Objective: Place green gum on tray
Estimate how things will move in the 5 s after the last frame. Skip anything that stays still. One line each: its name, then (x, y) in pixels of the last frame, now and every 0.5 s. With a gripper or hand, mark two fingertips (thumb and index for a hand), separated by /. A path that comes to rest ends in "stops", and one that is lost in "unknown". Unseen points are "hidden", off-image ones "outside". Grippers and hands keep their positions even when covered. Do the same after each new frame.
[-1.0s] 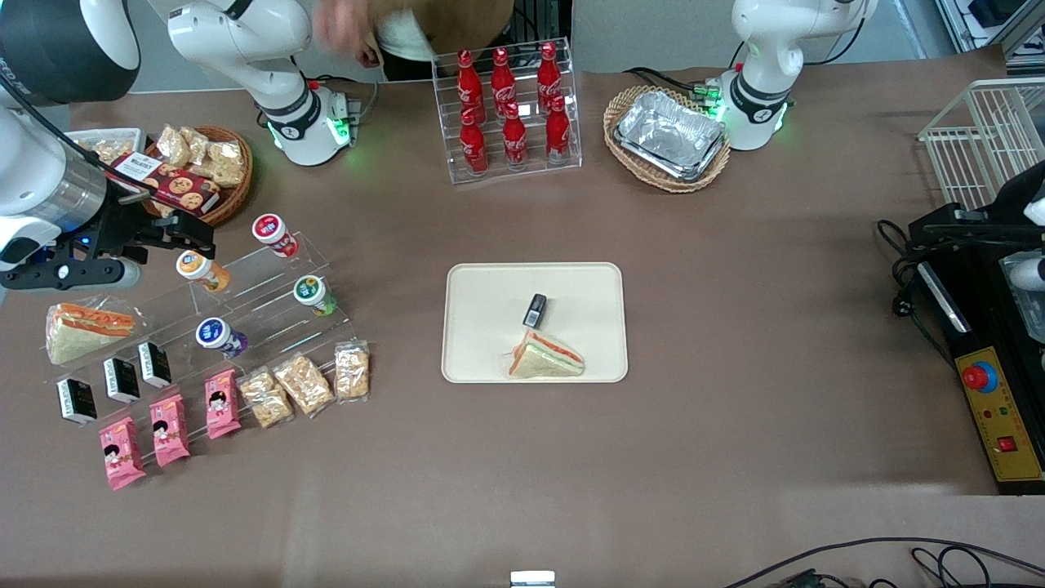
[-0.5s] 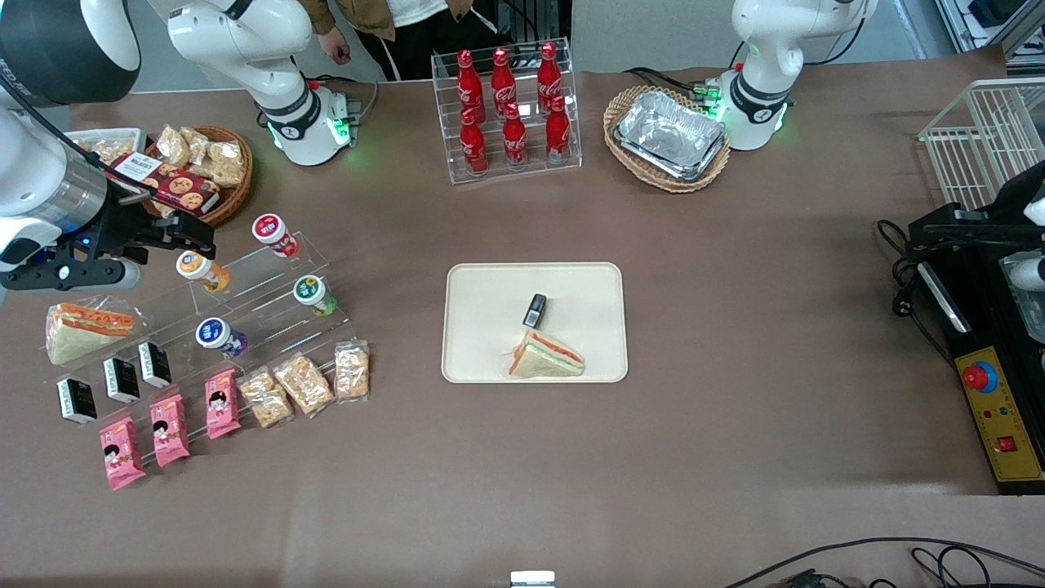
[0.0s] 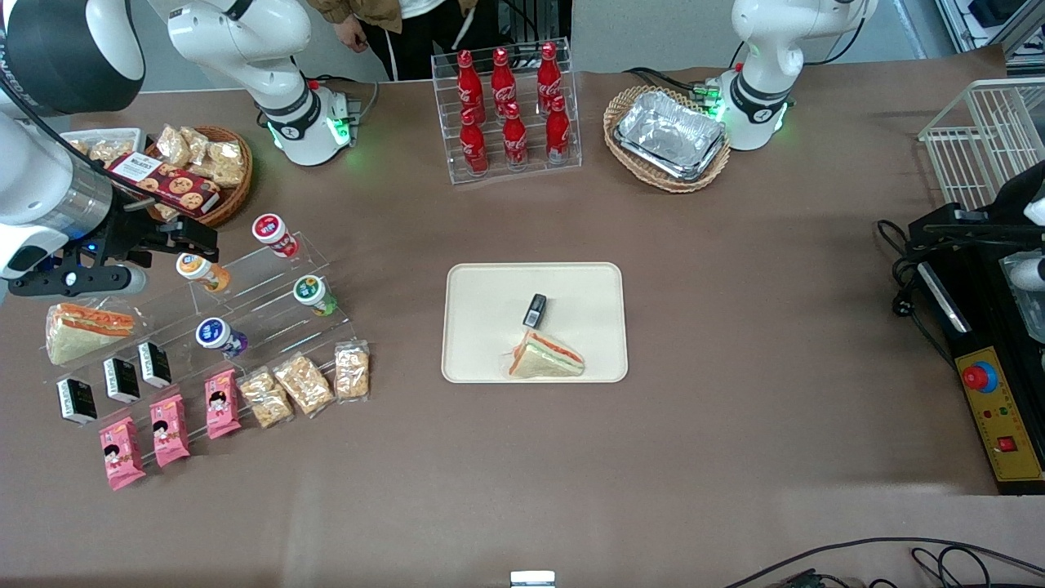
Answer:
green gum bottle: (315, 294) (315, 294) (315, 294) (315, 294) (315, 294) (315, 294) (315, 294) (318, 296) (318, 298) (303, 289) (312, 268)
bystander's hand: (364, 39)/(361, 49) (402, 44)/(397, 55) (404, 43)/(399, 54) outside outside outside outside outside outside outside outside
gripper: (155, 261)/(216, 256) (161, 259)/(221, 254) (184, 250)/(241, 245) (226, 267)/(278, 261) (270, 282)/(318, 274) (290, 293)/(335, 286) (296, 298)/(339, 291) (305, 298)/(335, 293) (304, 301)/(331, 296) (283, 291)/(313, 284) (273, 262)/(304, 254)

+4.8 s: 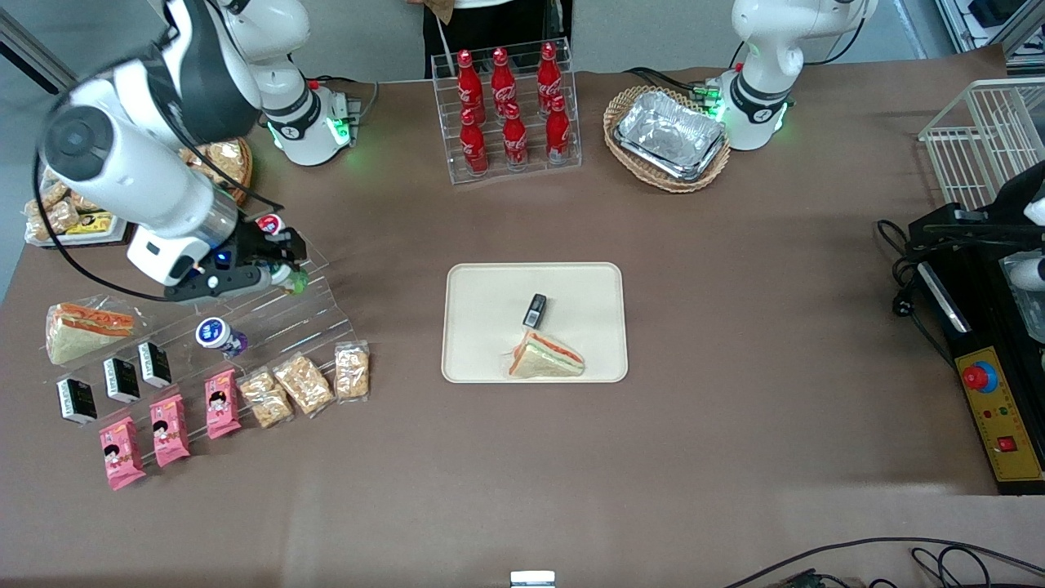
green gum bottle: (287, 276) (357, 253) (427, 230) (458, 250) (487, 273) (496, 279) stops
gripper: (266, 273)/(298, 266) (321, 240)/(353, 233) (409, 218)/(441, 215) (457, 246)/(486, 246) (477, 274)/(503, 274) (484, 278)/(510, 278) (488, 278)/(513, 277) (491, 277)/(516, 276) (483, 277)/(523, 276) (454, 292)/(498, 292) (377, 290)/(427, 287)

